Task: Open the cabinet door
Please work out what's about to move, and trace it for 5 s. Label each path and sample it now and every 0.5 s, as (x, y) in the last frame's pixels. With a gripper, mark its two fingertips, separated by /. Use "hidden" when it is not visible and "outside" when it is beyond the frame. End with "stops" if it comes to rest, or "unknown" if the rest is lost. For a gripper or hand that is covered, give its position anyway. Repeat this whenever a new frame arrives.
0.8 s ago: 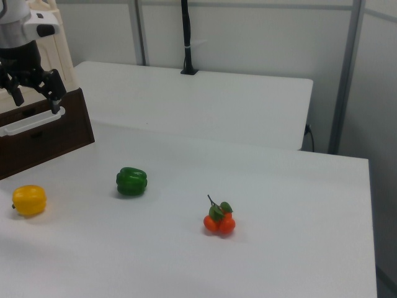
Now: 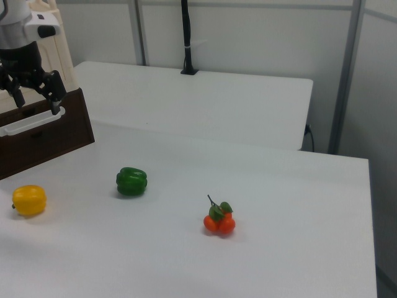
gripper: (56, 113)/(24, 107) (47, 108)/(11, 110) (7, 101)/outside outside outside outside outside outside outside outside outside

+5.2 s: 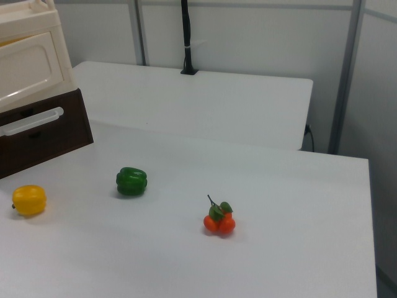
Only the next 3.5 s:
cream cabinet door: (19, 71) (31, 73) (43, 74) (58, 72) (71, 71) stops
gripper: outside outside (34, 93)/(31, 94) (73, 87)/(68, 88) (103, 95)/(91, 96) (100, 121)/(58, 121) (58, 115)/(16, 106) (29, 102)/outside

